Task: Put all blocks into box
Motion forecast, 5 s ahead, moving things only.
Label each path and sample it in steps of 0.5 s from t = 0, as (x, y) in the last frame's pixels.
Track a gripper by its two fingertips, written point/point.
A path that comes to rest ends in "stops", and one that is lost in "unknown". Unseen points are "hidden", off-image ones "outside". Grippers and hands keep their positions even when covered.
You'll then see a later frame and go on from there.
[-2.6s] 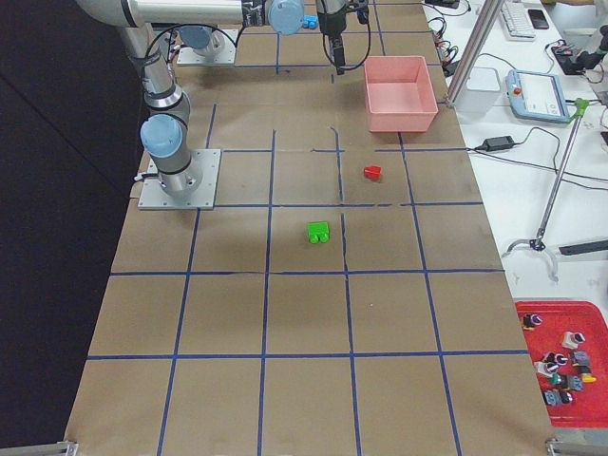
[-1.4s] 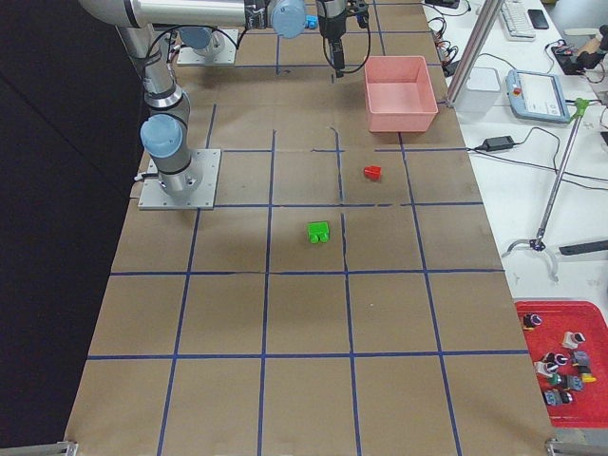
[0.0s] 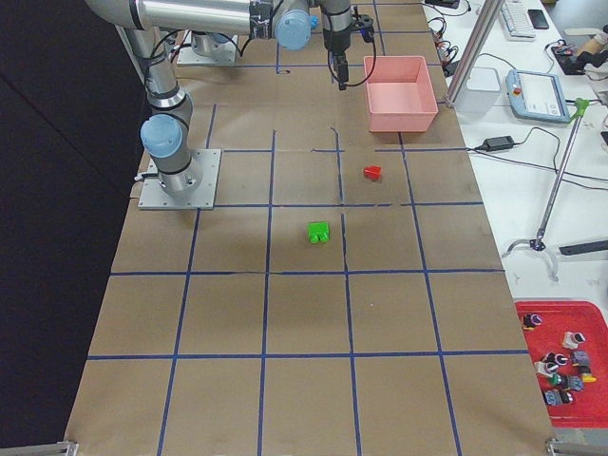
robot's left gripper: outside outside outside/(320, 3) (317, 11)/(314, 19) (316, 19)/(312, 26) (314, 22)/(309, 29) (312, 24)/(308, 29) (313, 20)/(309, 26) outside/(318, 3) outside outside
robot's right gripper: (339, 75)/(344, 92) (340, 112)/(347, 132) (336, 151)/(345, 172) (330, 178)/(338, 199) (326, 201)/(331, 224) (327, 213)/(331, 237) (324, 216)/(328, 240) (322, 219)/(325, 243) (319, 222)/(321, 245) (314, 227)/(316, 247) (309, 228)/(310, 244)

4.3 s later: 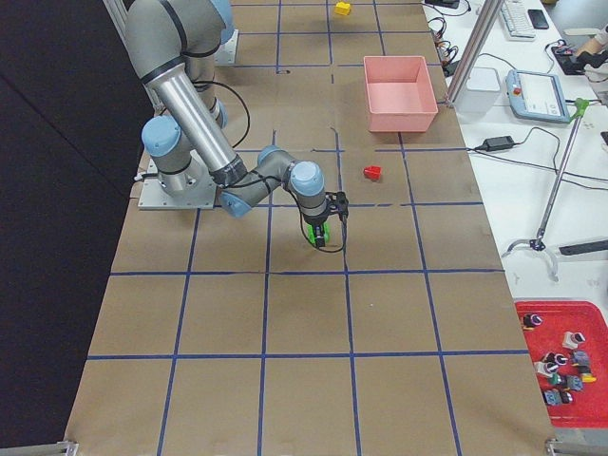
green block: (318, 232) (314, 234) (335, 203) (357, 170) (376, 139) (383, 108) (391, 77) (397, 61) (402, 55) (392, 111) (392, 111)
blue block: hidden hidden hidden hidden (397, 67) (395, 76) (394, 85) stops
robot's left gripper: outside outside outside/(387, 6) (399, 39)/(405, 46) (401, 60)/(408, 68) (398, 39)/(407, 49) (382, 0)/(389, 11) outside outside outside outside
robot's right gripper: (317, 224)/(319, 246) (310, 230)/(311, 246) (312, 218)/(314, 234) (342, 185)/(346, 202) (371, 141)/(381, 156) (382, 115)/(394, 128) (388, 81)/(401, 91) (391, 53)/(400, 65) (395, 45)/(405, 57) (398, 42)/(413, 59) (410, 62)/(423, 79)

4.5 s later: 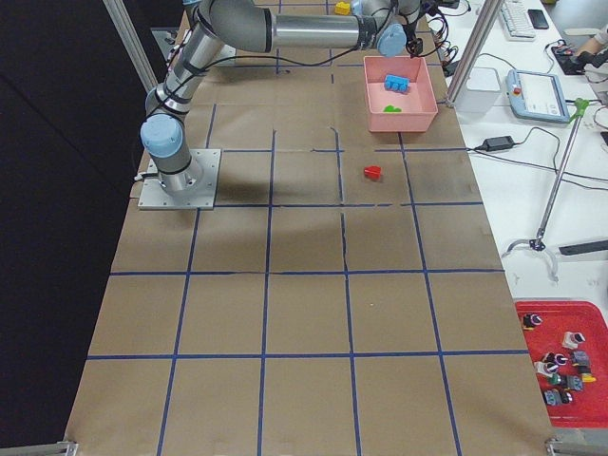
red block: (372, 173) (372, 173) (372, 173) (372, 173) (372, 173) (372, 173) (372, 173) (372, 173) (372, 173) (374, 173) (384, 156)
yellow block: (342, 9) (342, 9) (342, 9) (342, 8) (343, 8) (344, 7) (344, 7) hidden hidden (382, 3) hidden
robot's left gripper: outside outside outside/(347, 4) (347, 6)/(341, 12) (345, 8)/(340, 14) (346, 9)/(342, 14) (348, 3)/(344, 8) outside outside (383, 14)/(386, 21) (397, 55)/(402, 63)
robot's right gripper: (397, 42)/(412, 58) (409, 60)/(422, 78) (412, 92)/(421, 109) (398, 119)/(404, 136) (381, 150)/(383, 168) (370, 161)/(371, 179) (372, 163)/(374, 181) (373, 164)/(374, 182) (371, 167)/(372, 183) (372, 170)/(373, 177) (382, 157)/(383, 164)

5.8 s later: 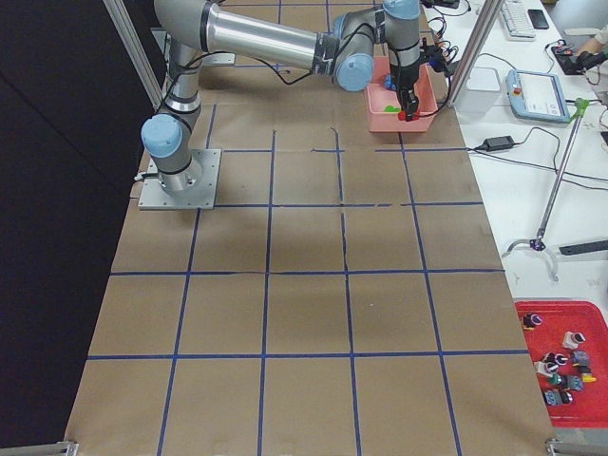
red block: (407, 115) (404, 90) (402, 65) (398, 79) (394, 96) (393, 99) stops
robot's left gripper: (400, 46)/(407, 57) (381, 4)/(385, 16) outside outside outside stops
robot's right gripper: (405, 117)/(408, 124) (401, 84)/(404, 91) (399, 65)/(400, 72) (403, 62)/(406, 72) (409, 51)/(416, 69) (404, 53)/(411, 71) (380, 51)/(386, 69) (334, 48)/(339, 67) (312, 60)/(314, 79) (313, 63)/(314, 81) (316, 65)/(316, 84)

